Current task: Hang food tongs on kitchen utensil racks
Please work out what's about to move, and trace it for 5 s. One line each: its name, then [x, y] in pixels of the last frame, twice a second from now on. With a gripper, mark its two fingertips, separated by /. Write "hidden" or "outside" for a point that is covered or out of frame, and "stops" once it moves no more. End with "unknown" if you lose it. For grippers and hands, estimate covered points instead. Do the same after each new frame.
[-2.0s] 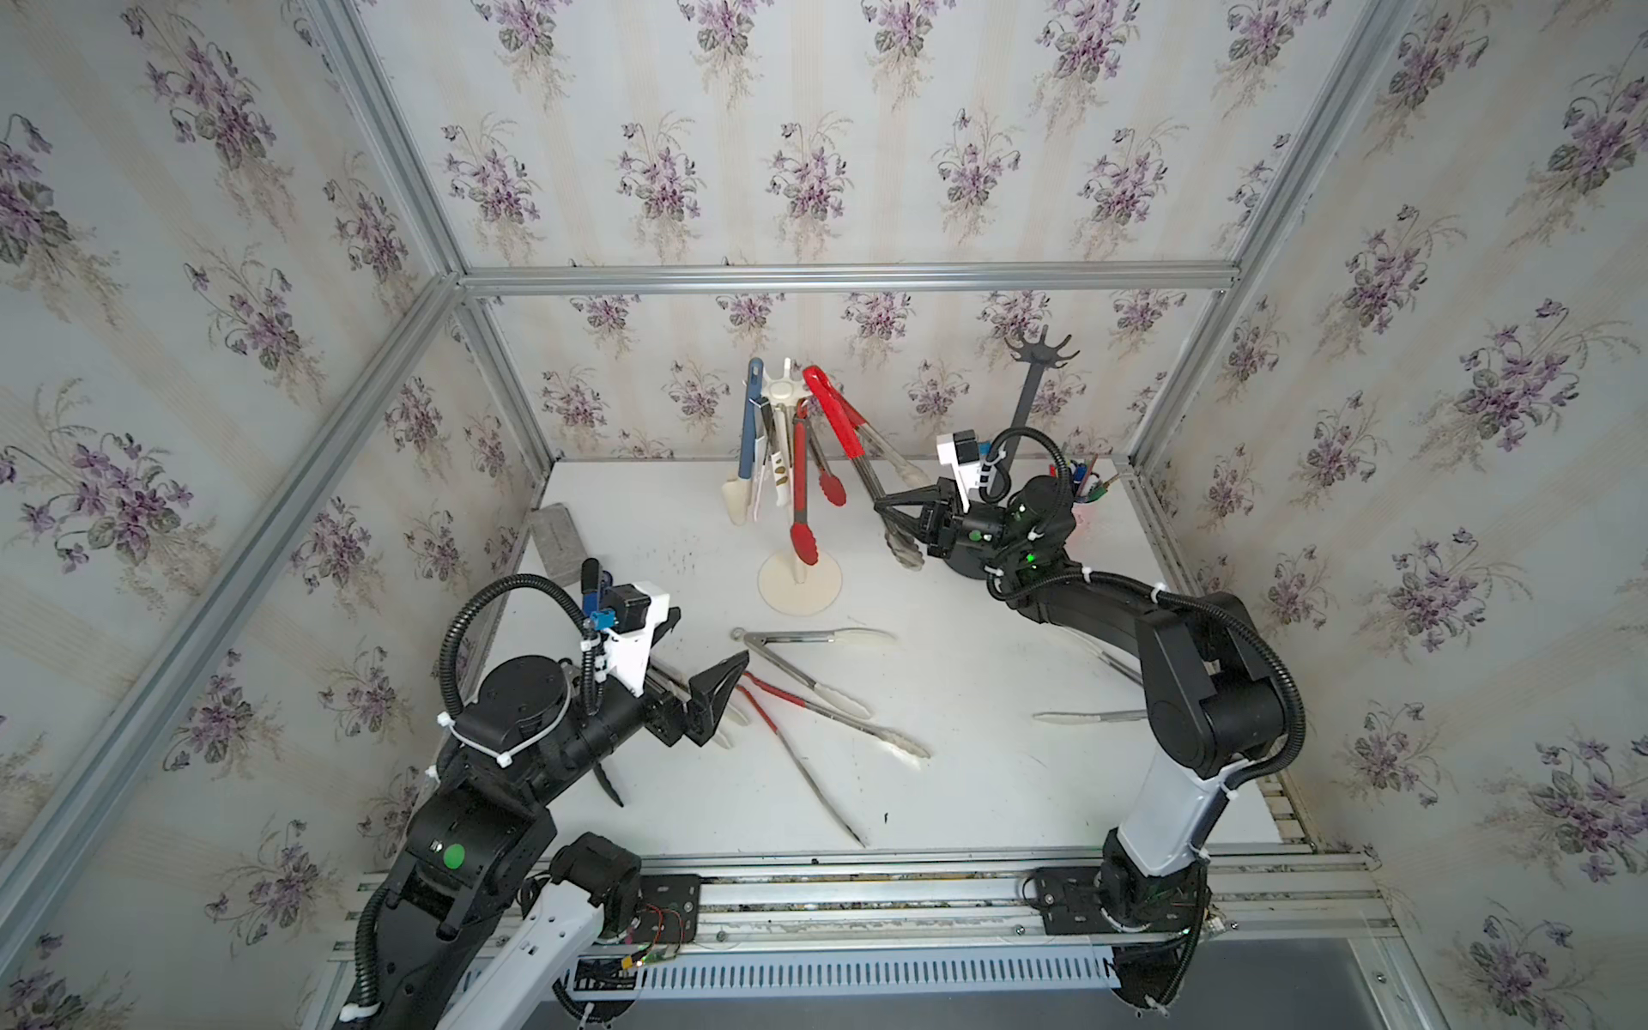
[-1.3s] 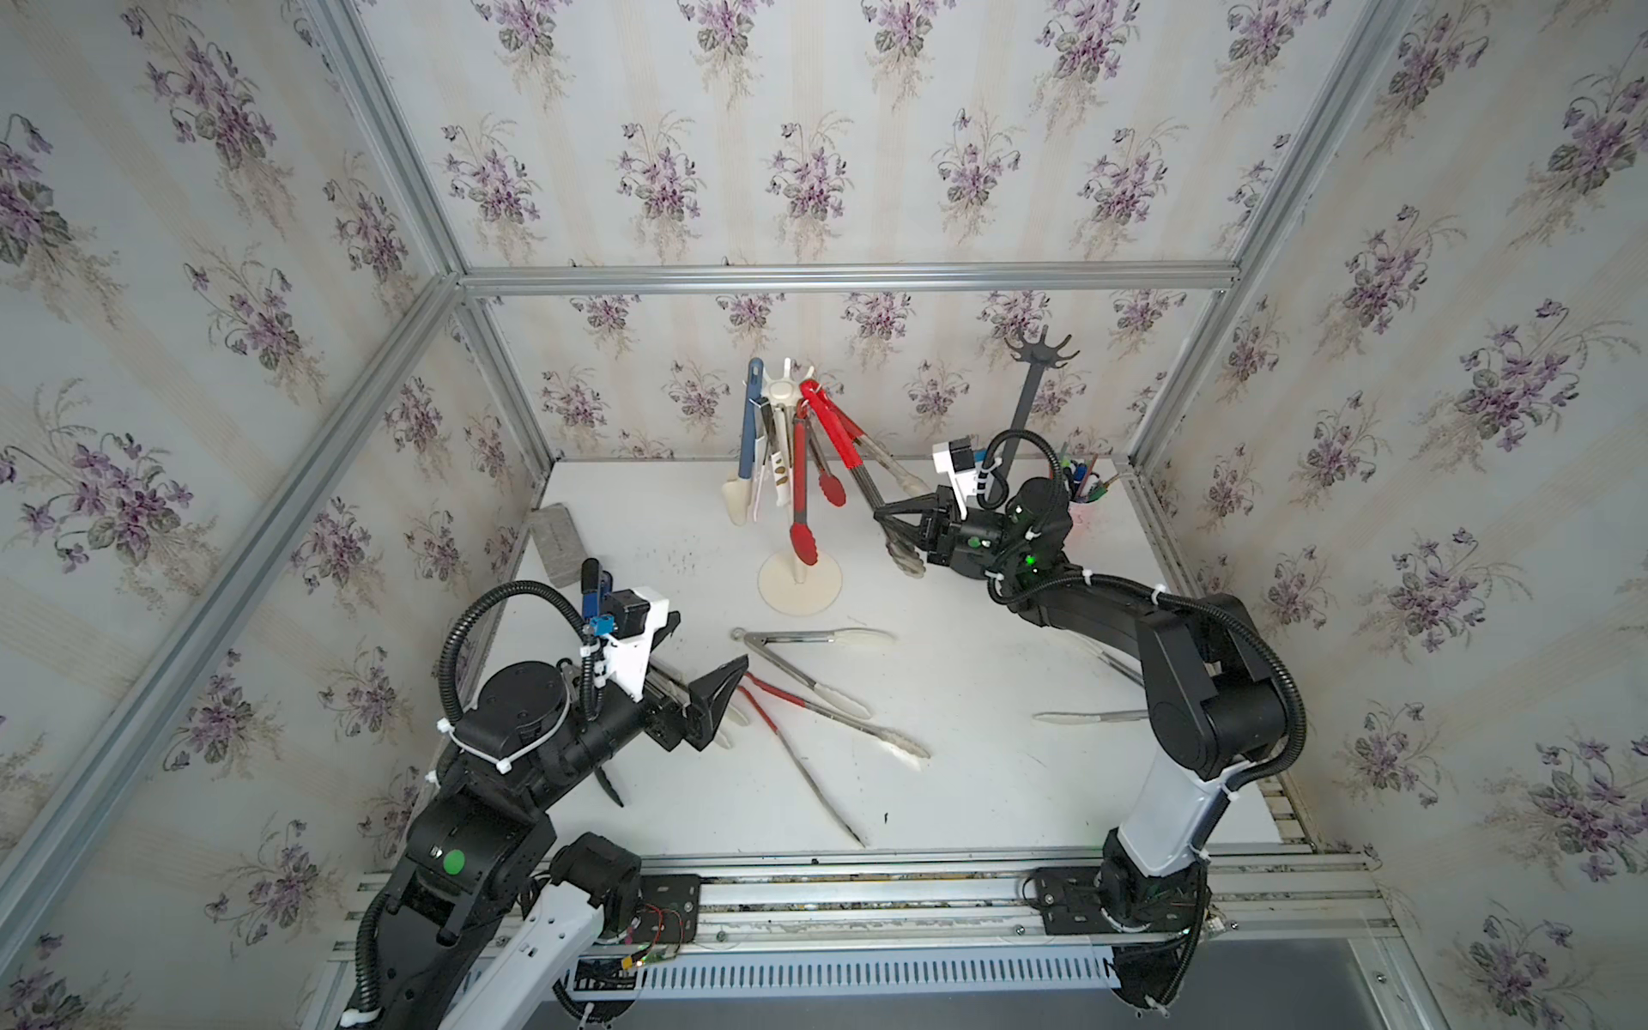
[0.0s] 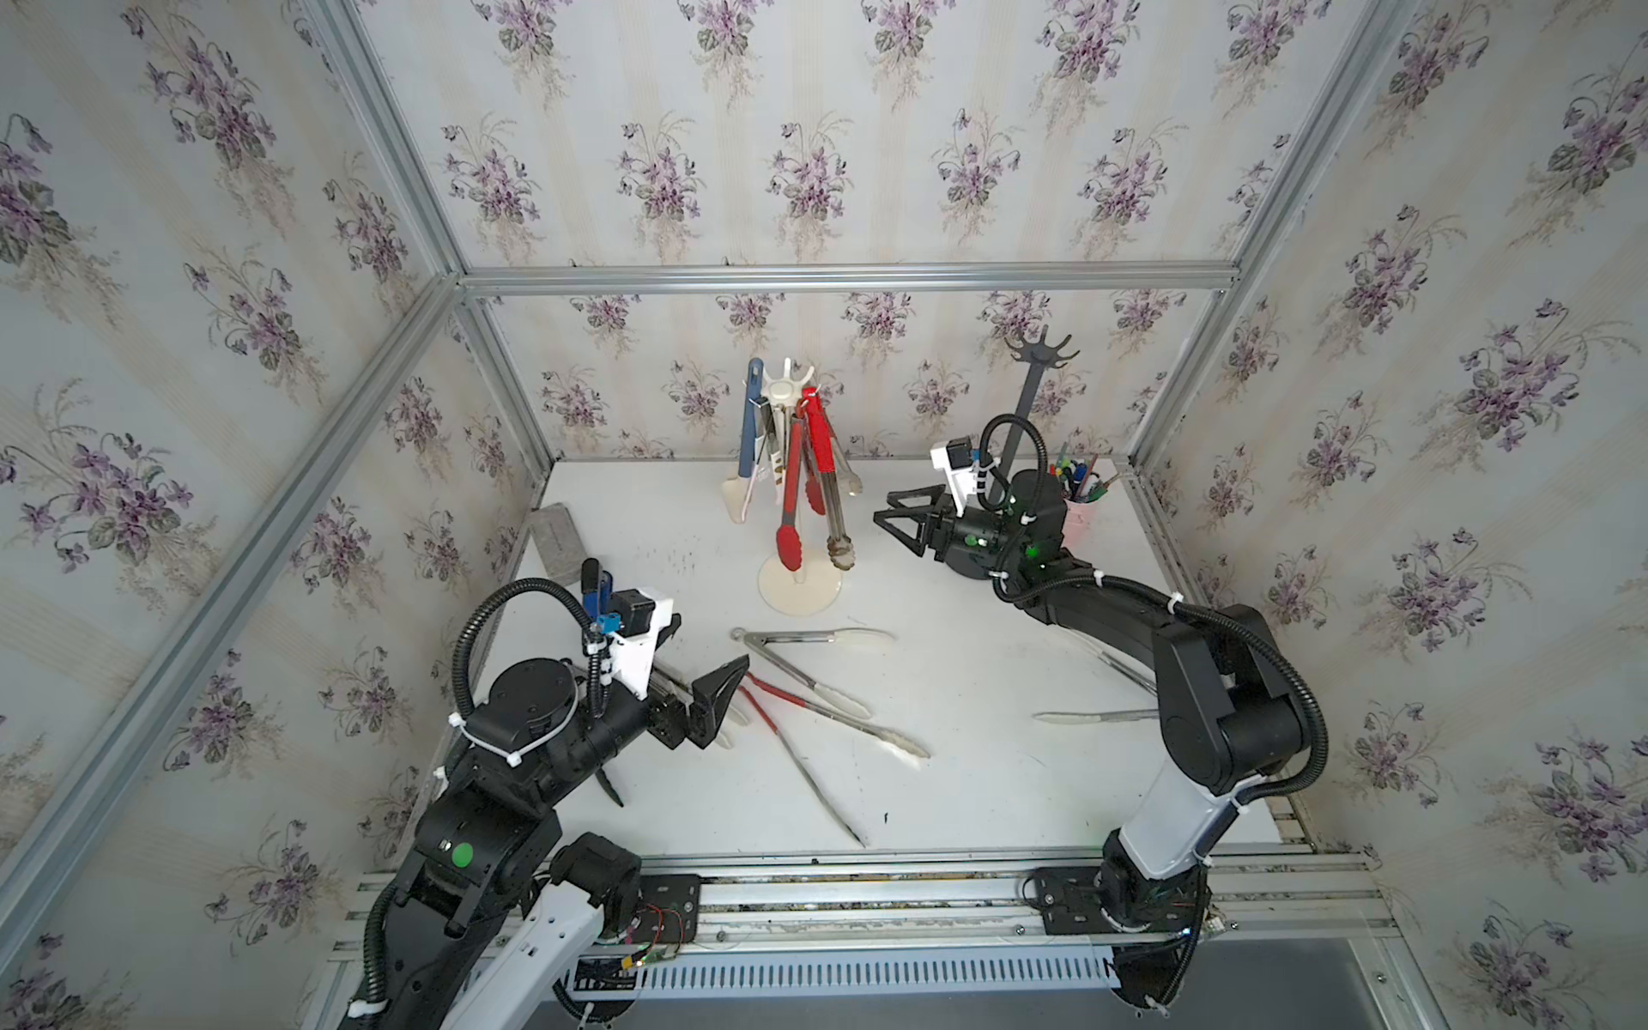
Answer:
robot's left gripper: [682, 618]/[747, 660] [669, 622]/[737, 649] [662, 629]/[731, 645] stops
robot's right gripper: [877, 514]/[888, 498] [886, 522]/[902, 507] [893, 539]/[909, 525] [870, 654]/[884, 639] [851, 696]/[865, 679] [825, 695]/[839, 680] [812, 684]/[825, 672] [800, 680]/[812, 669] [798, 684]/[808, 675] [807, 683]/[809, 681] [814, 682]/[816, 680]

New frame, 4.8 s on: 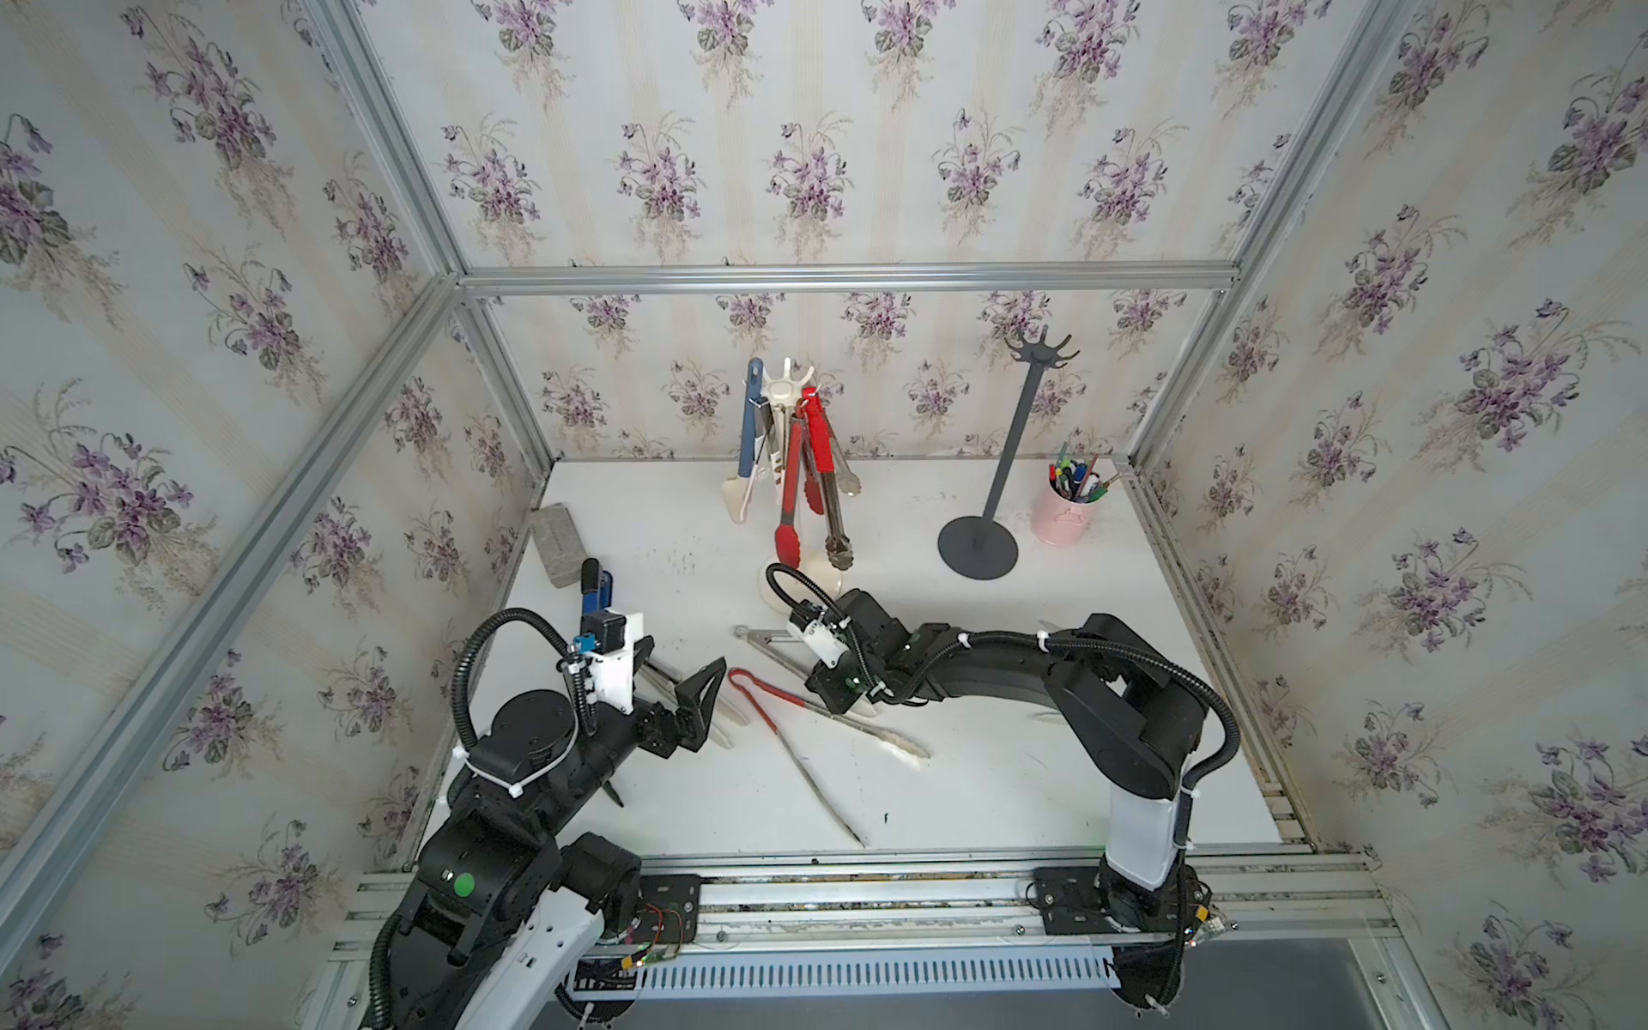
steel tongs with cream tips: [814, 657] [827, 657] [849, 656] [872, 643] [896, 594] [898, 545] [903, 494] [906, 451] [901, 427] [887, 421] [883, 418]
robot's right gripper: [811, 683]/[813, 681] [827, 684]/[829, 682] [851, 683]/[853, 680] [878, 677]/[879, 674] [900, 630]/[901, 628] [902, 581]/[904, 578] [905, 530]/[906, 527] [902, 483]/[904, 481] [896, 456]/[898, 453] [878, 450]/[878, 447] [878, 443]/[879, 441]

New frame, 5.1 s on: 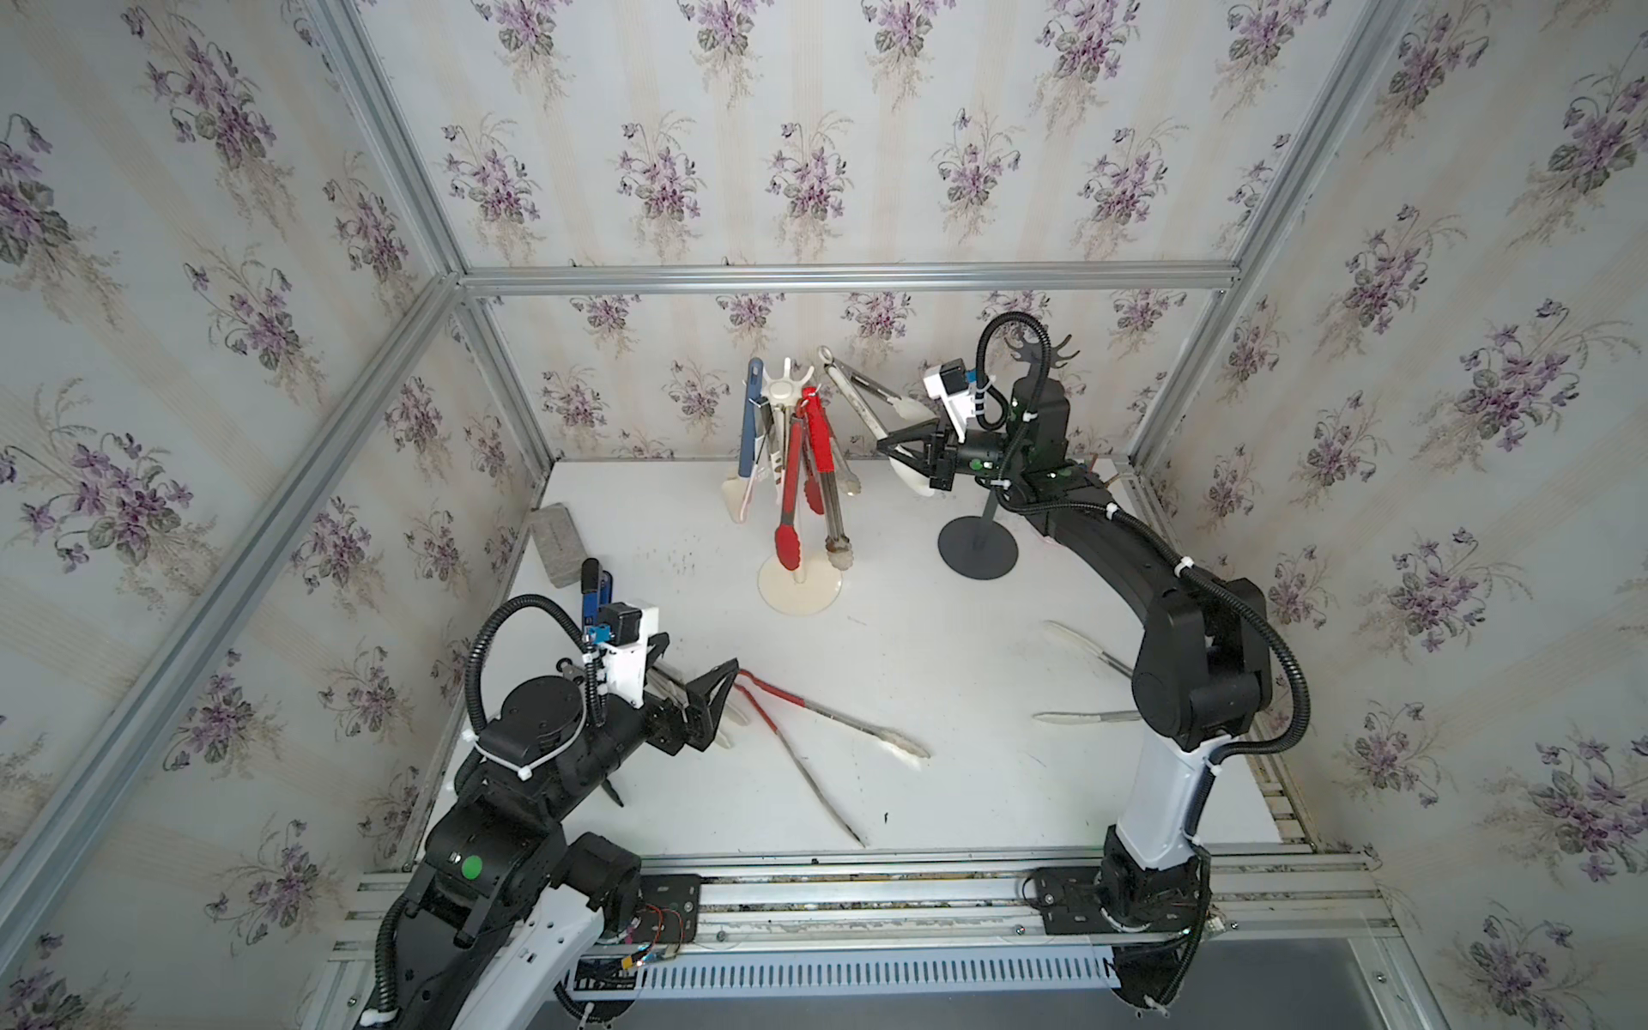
steel tongs with cream tips: [883, 417] [875, 425] [873, 425] [871, 429] [872, 436] [873, 438] [861, 444] [846, 451] [832, 458] stops
robot's left gripper: [670, 637]/[736, 664] [671, 638]/[737, 665] [672, 640]/[737, 668] [672, 641]/[738, 669] [672, 641]/[738, 669] [673, 642]/[738, 669] [674, 642]/[739, 669] [675, 641]/[741, 665] [670, 648]/[737, 652] [639, 701]/[708, 675] [600, 743]/[662, 695]
robot's right gripper: [879, 443]/[879, 441] [876, 452]/[876, 450] [874, 451]/[874, 449] [872, 456]/[872, 455] [871, 462]/[871, 461] [872, 466]/[872, 464] [875, 459]/[880, 449] [895, 472]/[908, 456] [907, 500]/[931, 472] [918, 537]/[945, 505] [922, 561]/[954, 522]

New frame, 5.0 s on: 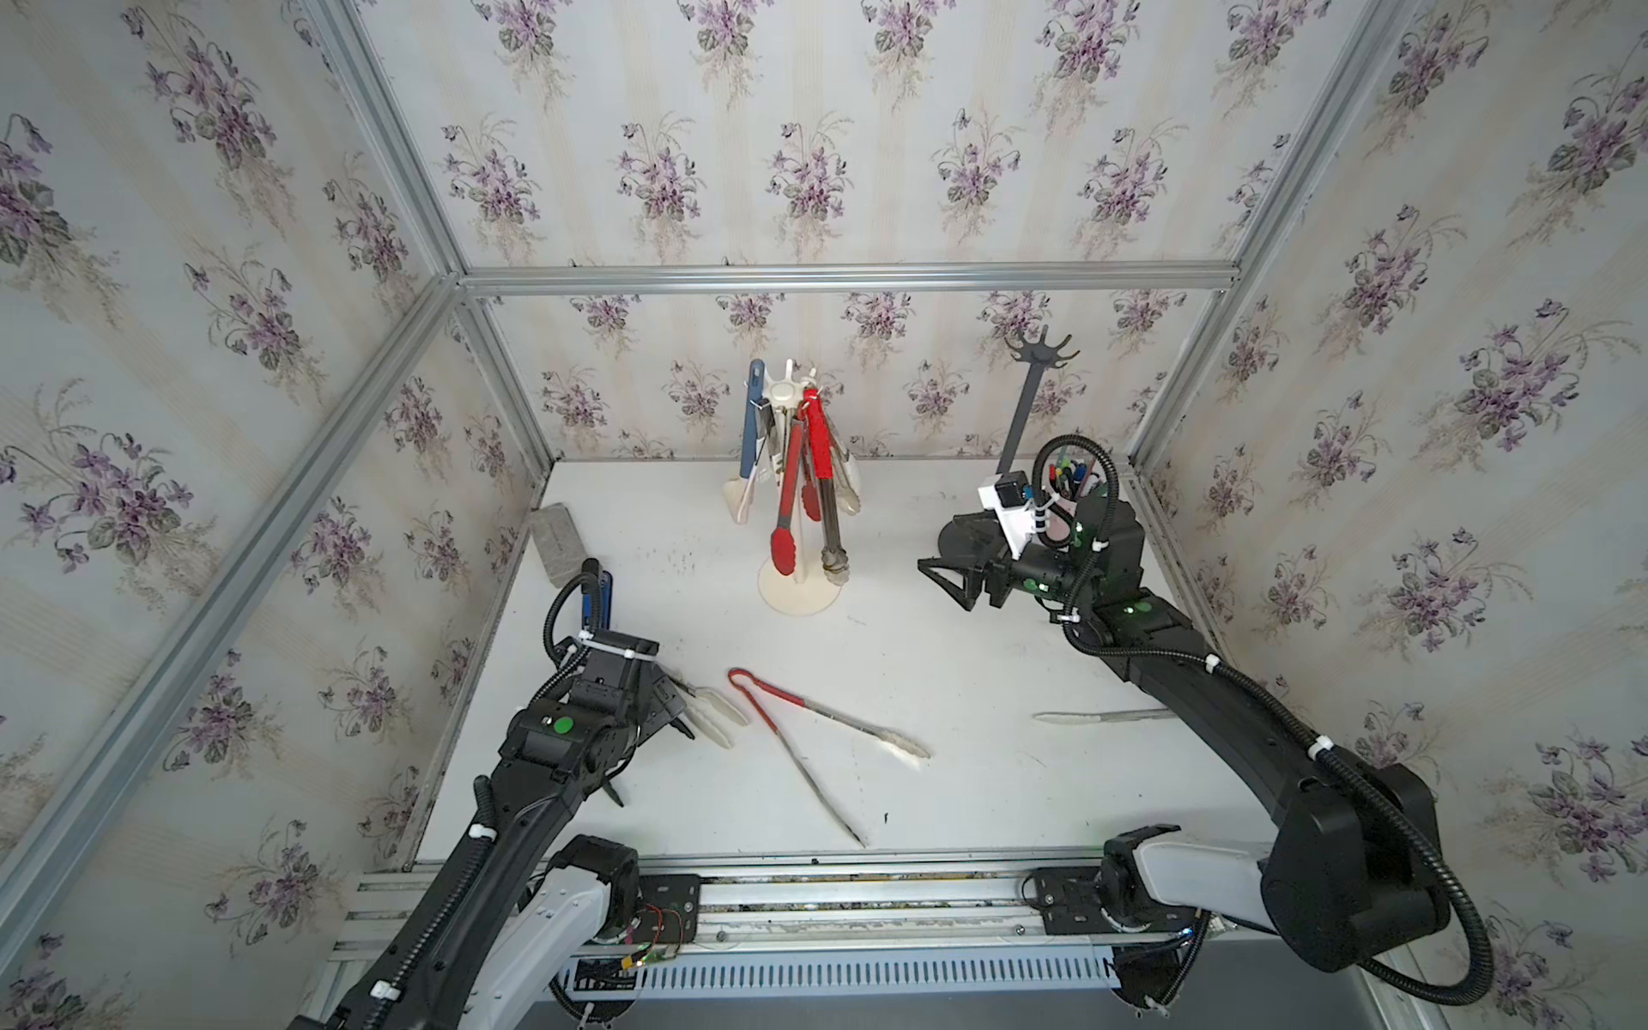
black-tipped steel tongs: [618, 721] [618, 721] [618, 721] [613, 713] [608, 703] [587, 669] [573, 579] [660, 498] [818, 465] [925, 459] [942, 442]
blue stapler: [592, 595] [592, 595] [592, 595] [611, 586] [633, 574] [636, 572] [636, 572] hidden [636, 572] stops
robot's left gripper: [600, 743]/[662, 695] [610, 744]/[655, 706] [627, 734]/[659, 707] [646, 721]/[661, 708] [648, 718]/[652, 715] [626, 691]/[631, 687] [613, 608]/[619, 606] [704, 537]/[711, 539] [827, 519]/[833, 523] [932, 520]/[938, 524] [946, 503]/[951, 505]
robot's right gripper: [922, 561]/[954, 522] [930, 585]/[961, 545] [935, 597]/[966, 556] [936, 600]/[968, 559] [937, 601]/[970, 561] [936, 601]/[970, 561] [934, 599]/[970, 563] [943, 596]/[984, 565] [975, 594]/[1026, 575] [992, 595]/[1043, 581] [995, 601]/[1047, 587]

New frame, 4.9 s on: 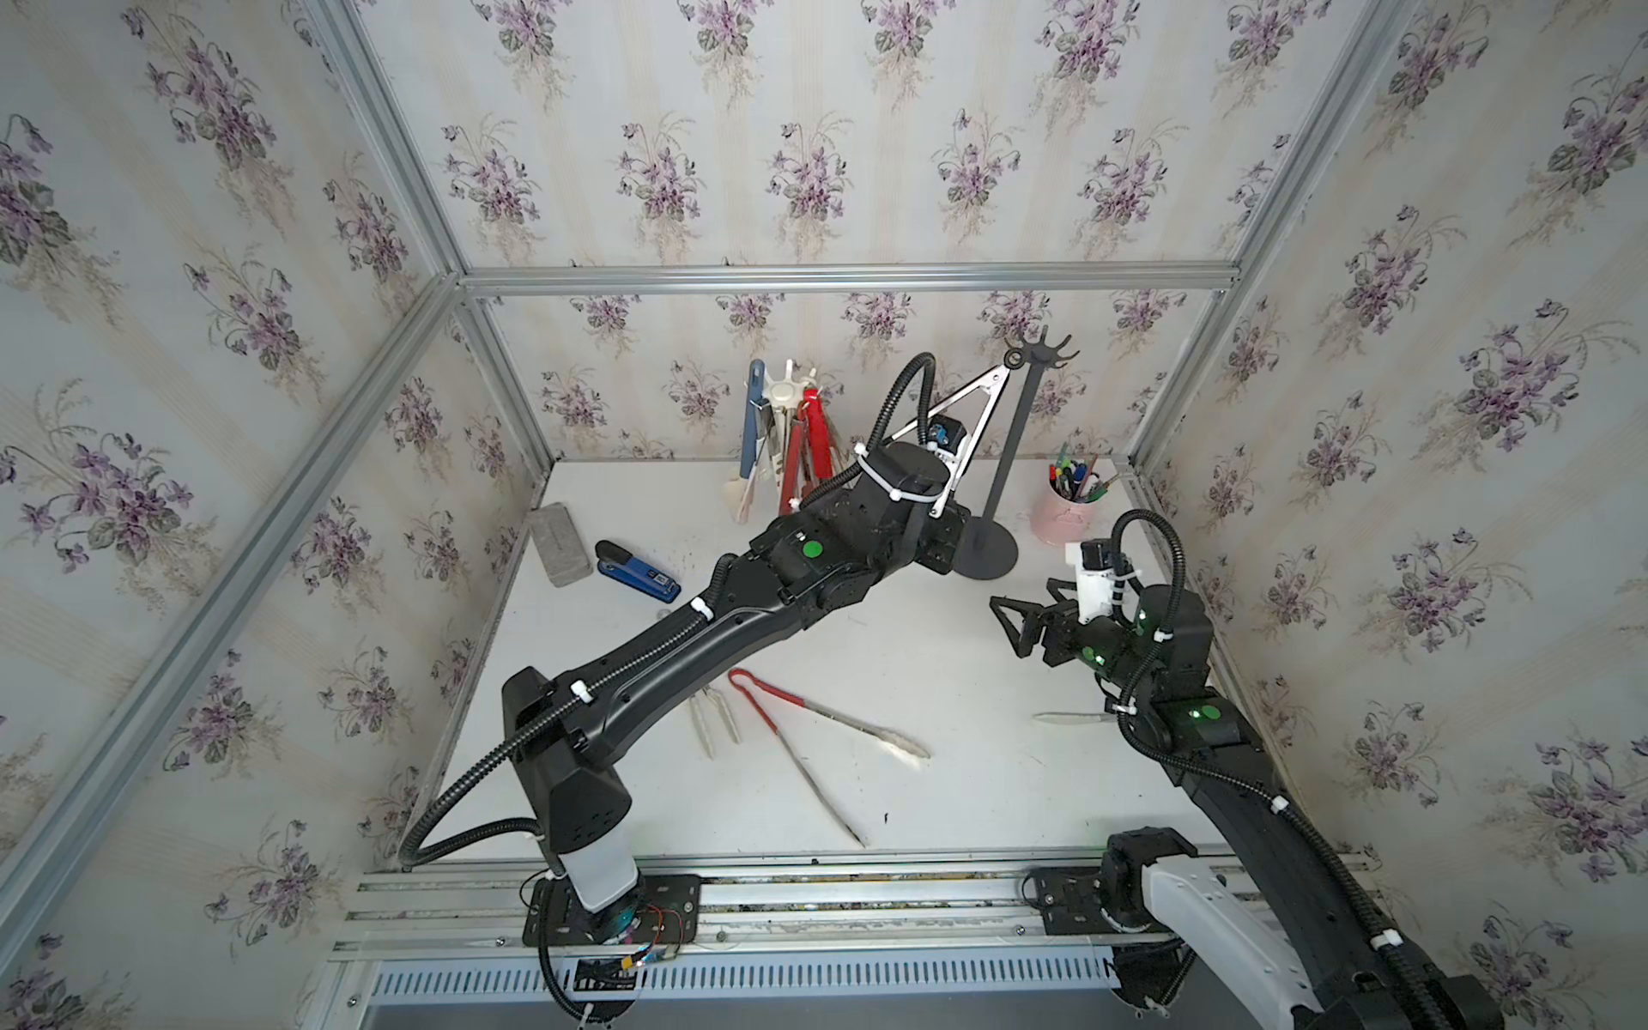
black-tipped steel tongs: [940, 443] [953, 440] [958, 430] [962, 428] [973, 434] [988, 429] [1012, 420] [984, 425] [996, 431] [1004, 425] [986, 422]
steel tongs with white tips: [1118, 688] [1118, 688] [1118, 688] [1118, 688] [1118, 688] [1118, 688] [1118, 688] [1118, 688] [1118, 688] [1118, 688] [1087, 664]
robot's left gripper: [944, 502]/[950, 504] [959, 502]/[965, 503] [965, 488]/[971, 490] [970, 487]/[975, 488] [974, 492]/[984, 495] [948, 479]/[1005, 493] [923, 465]/[992, 488] [884, 475]/[955, 507] [852, 491]/[923, 527] [828, 496]/[900, 531] [809, 508]/[881, 541]
robot's right gripper: [995, 599]/[1047, 585] [995, 606]/[1047, 591] [994, 607]/[1045, 593] [993, 608]/[1045, 594] [994, 608]/[1046, 593] [1009, 605]/[1062, 604] [1042, 634]/[1084, 664] [1062, 665]/[1095, 707] [1064, 693]/[1093, 737] [1068, 703]/[1088, 733] [1079, 711]/[1083, 716]

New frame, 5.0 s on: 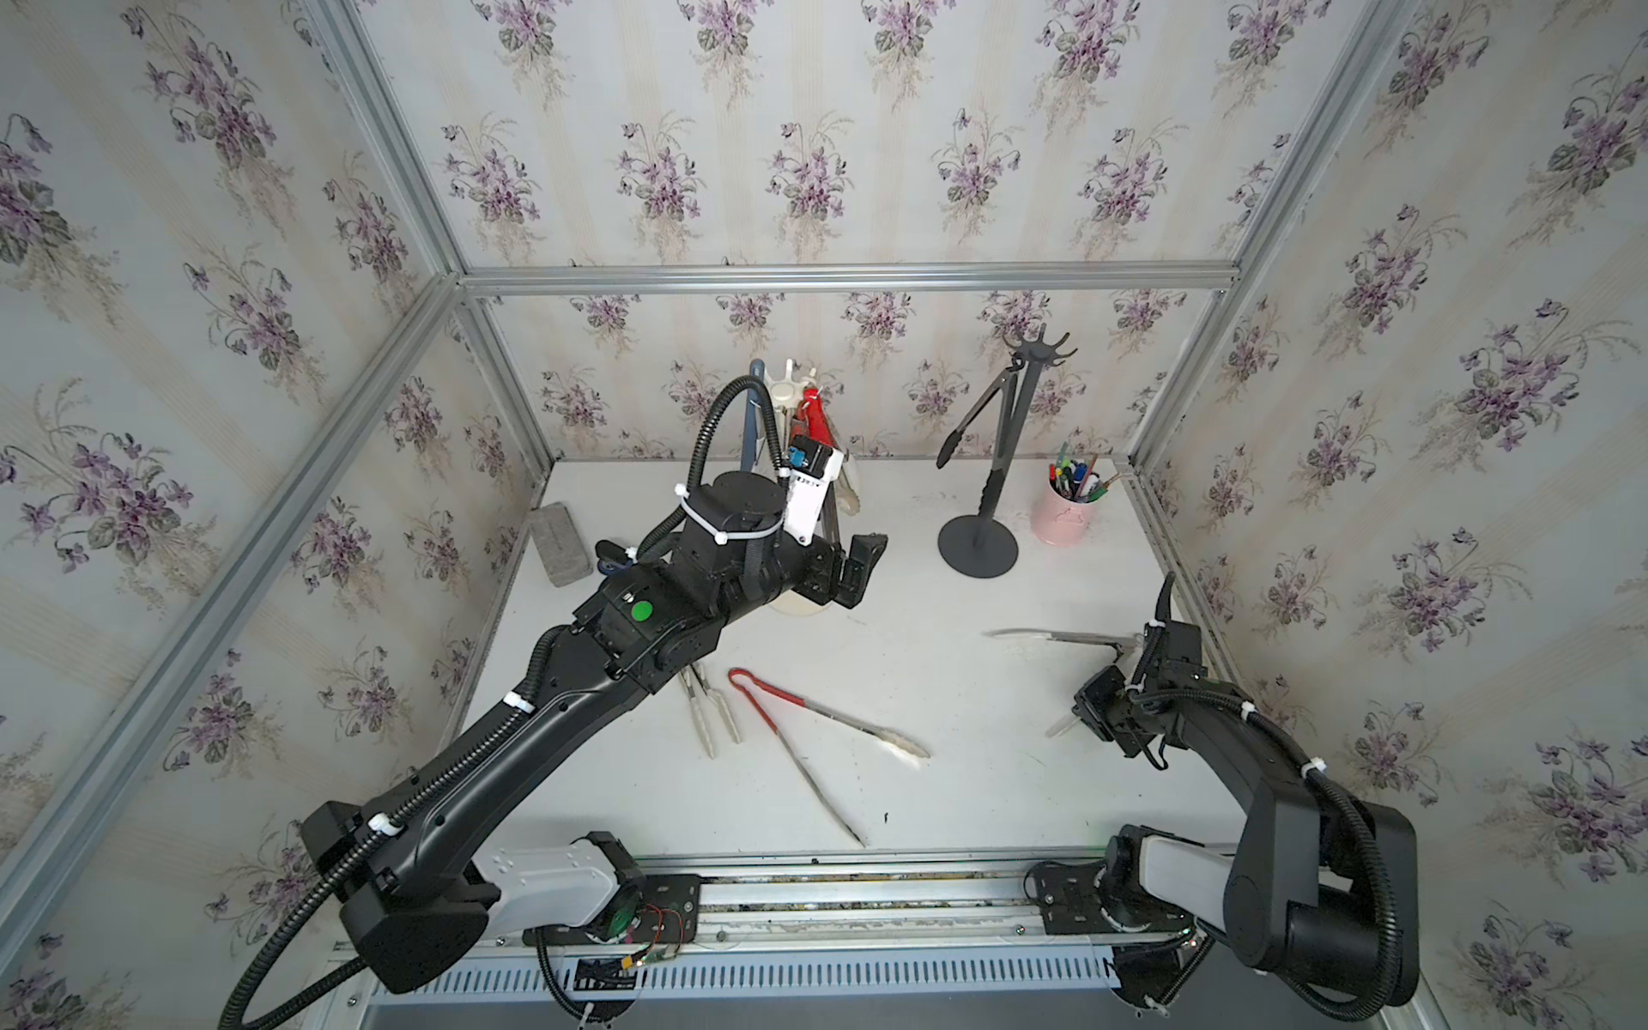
steel tongs with white tips: [1087, 664] [1100, 641] [1127, 580] [1121, 521] [1069, 484] [1045, 463] [1020, 451] [1016, 449] stops
robot's left gripper: [809, 508]/[881, 541] [800, 528]/[870, 559] [802, 546]/[871, 576] [802, 551]/[871, 580] [802, 553]/[870, 582] [800, 556]/[868, 585] [795, 560]/[863, 589] [790, 563]/[858, 592] stops
robot's right gripper: [1079, 711]/[1083, 716] [1095, 697]/[1097, 699] [1127, 638]/[1129, 640] [1132, 578]/[1135, 579] [1090, 537]/[1093, 537] [1074, 513]/[1076, 513] [1052, 494]/[1055, 494] stops

